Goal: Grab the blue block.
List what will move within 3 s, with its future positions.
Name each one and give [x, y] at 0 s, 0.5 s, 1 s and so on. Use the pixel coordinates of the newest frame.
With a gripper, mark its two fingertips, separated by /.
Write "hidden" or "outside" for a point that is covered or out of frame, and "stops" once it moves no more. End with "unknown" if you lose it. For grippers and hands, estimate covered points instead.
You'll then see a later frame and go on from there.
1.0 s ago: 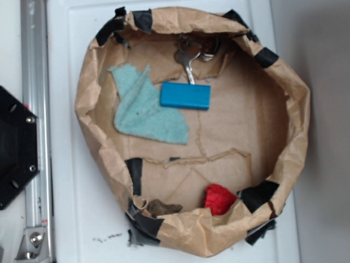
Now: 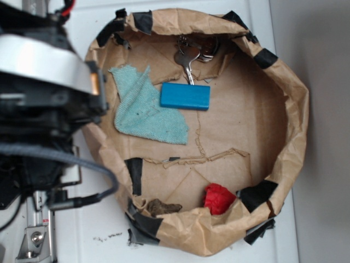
robot gripper: [49, 148]/[49, 60] [115, 134]/[118, 55] [184, 122]/[189, 51] [185, 126]/[190, 57] [184, 114]/[189, 68] [181, 108]/[186, 79] [183, 108]/[186, 82]

